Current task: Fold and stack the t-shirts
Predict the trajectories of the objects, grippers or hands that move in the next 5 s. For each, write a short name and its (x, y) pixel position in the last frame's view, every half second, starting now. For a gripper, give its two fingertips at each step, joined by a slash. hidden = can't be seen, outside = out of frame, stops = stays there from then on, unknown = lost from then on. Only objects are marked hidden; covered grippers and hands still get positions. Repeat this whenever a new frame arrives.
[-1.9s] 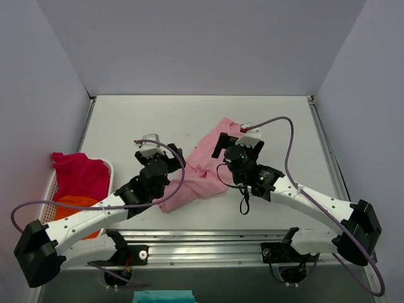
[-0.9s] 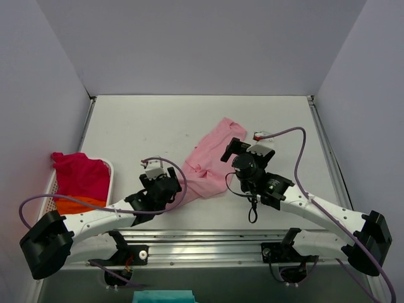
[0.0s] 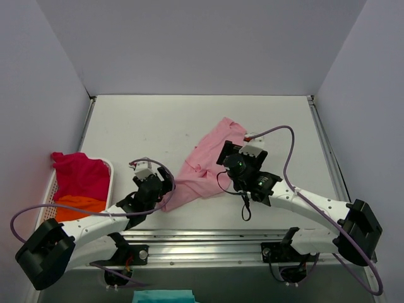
pink t-shirt: (206, 167) (206, 167) (206, 167) (206, 167) (206, 167) (206, 167) (206, 167) (206, 167) (204, 166) (210, 165) (224, 165)
robot's left gripper: (156, 181)/(172, 176) (160, 185)/(175, 180) (163, 179)/(173, 176) (164, 180)/(171, 177) (167, 181)/(167, 181) (164, 182)/(164, 182) (164, 181)/(164, 181) (164, 182)/(164, 182) (164, 182)/(164, 182) (161, 163)/(161, 163) (155, 130)/(155, 130)
robot's right gripper: (224, 150)/(246, 157) (224, 150)/(246, 157) (224, 151)/(246, 158) (224, 151)/(246, 157) (216, 153)/(237, 157) (189, 162)/(208, 163) (195, 166)/(205, 167) (204, 164)/(208, 164) (209, 162)/(209, 162) (242, 131)/(242, 131) (295, 120)/(295, 120)

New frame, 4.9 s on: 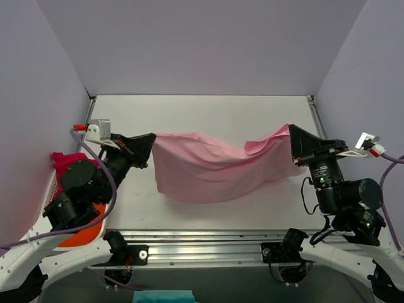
pink t-shirt: (223, 165) (225, 164) (213, 179) (214, 177) (215, 176) (217, 170) (220, 163) (220, 160) (220, 159) (219, 155) (218, 152)
robot's left gripper: (156, 134)/(156, 134) (139, 100)/(139, 100) (141, 130)/(159, 125) (128, 111)/(147, 103) (145, 129)/(160, 124) (149, 125)/(162, 119) (155, 116)/(165, 111) (166, 120)/(166, 120) (165, 119)/(165, 119) (164, 113)/(164, 113) (154, 118)/(154, 118)
robot's right gripper: (291, 124)/(291, 124) (283, 77)/(283, 77) (227, 116)/(243, 120) (243, 105)/(261, 115) (271, 136)/(271, 136) (260, 133)/(260, 133) (257, 119)/(257, 119) (257, 118)/(257, 118) (255, 116)/(255, 116) (250, 110)/(250, 110) (249, 108)/(249, 108)

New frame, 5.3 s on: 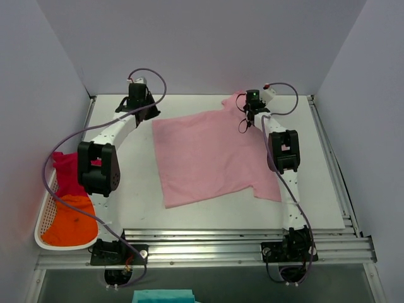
robot's left gripper: (158, 112)/(158, 112) (165, 130)/(165, 130) (162, 117)/(162, 117) (154, 118)/(164, 113) (132, 116)/(147, 108) (151, 179)/(166, 173) (149, 192)/(163, 185) (149, 192)/(163, 185) (150, 189)/(164, 183) stops
robot's right gripper: (249, 108)/(249, 108) (250, 109)/(250, 109) (250, 110)/(250, 110) (245, 103)/(253, 110) (252, 101)/(263, 108) (252, 163)/(261, 171) (260, 197)/(266, 202) (252, 202)/(264, 210) (257, 196)/(271, 206) (257, 199)/(266, 204) (257, 200)/(264, 203)

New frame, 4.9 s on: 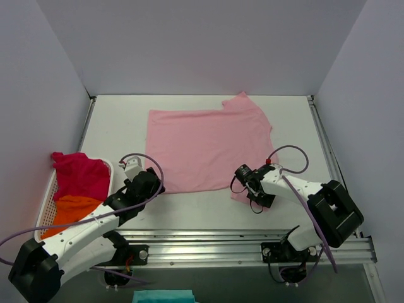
robot's left gripper: (148, 188)/(162, 182) (146, 188)/(160, 182) (145, 188)/(160, 182) (145, 188)/(159, 182) (140, 196)/(154, 188) (139, 200)/(153, 192) (143, 198)/(155, 190) (141, 197)/(154, 188) (142, 194)/(154, 186) (141, 195)/(152, 187) (142, 193)/(150, 187)
robot's right gripper: (257, 200)/(264, 203) (254, 199)/(259, 201) (238, 194)/(252, 199) (238, 194)/(238, 194) (246, 193)/(246, 193) (258, 192)/(258, 192) stops

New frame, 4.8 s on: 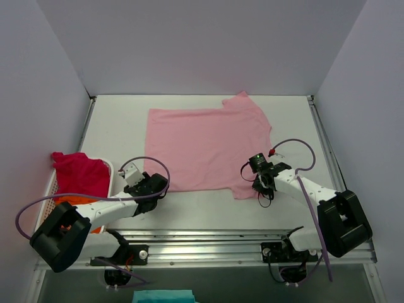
pink t-shirt: (212, 149) (212, 149) (212, 150) (212, 148) (209, 142) (208, 135) (208, 135) (208, 135) (208, 134) (206, 131) (206, 131)
robot's left gripper: (141, 194)/(151, 186) (144, 191)/(149, 187) (148, 189)/(148, 189) (147, 182)/(147, 182) (143, 170)/(143, 170) (141, 147)/(142, 146) (133, 143)/(147, 130) (127, 144)/(141, 130) stops
robot's right gripper: (259, 190)/(259, 190) (259, 190)/(259, 190) (260, 189)/(260, 189) (263, 185)/(263, 185) (258, 168)/(258, 168) (249, 138)/(249, 138) (243, 118)/(259, 129) (233, 138)/(248, 148) (233, 139)/(246, 147) (235, 135)/(245, 142) (234, 133)/(244, 140)

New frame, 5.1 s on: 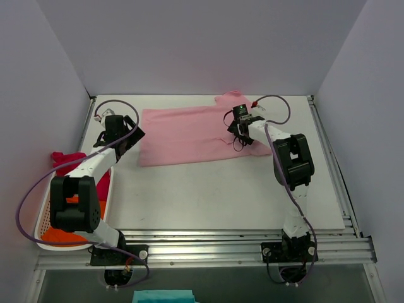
pink t-shirt: (206, 131) (206, 131) (206, 130) (205, 129) (205, 129) (207, 129) (212, 131) (217, 135) stops
robot's right gripper: (234, 132)/(244, 139) (233, 129)/(243, 135) (234, 128)/(242, 134) (238, 132)/(239, 133) (237, 130)/(241, 132) (241, 131)/(244, 133) (245, 134)/(248, 137) (242, 136)/(252, 145) (260, 139)/(267, 146) (265, 142)/(270, 147) (264, 137)/(267, 141)

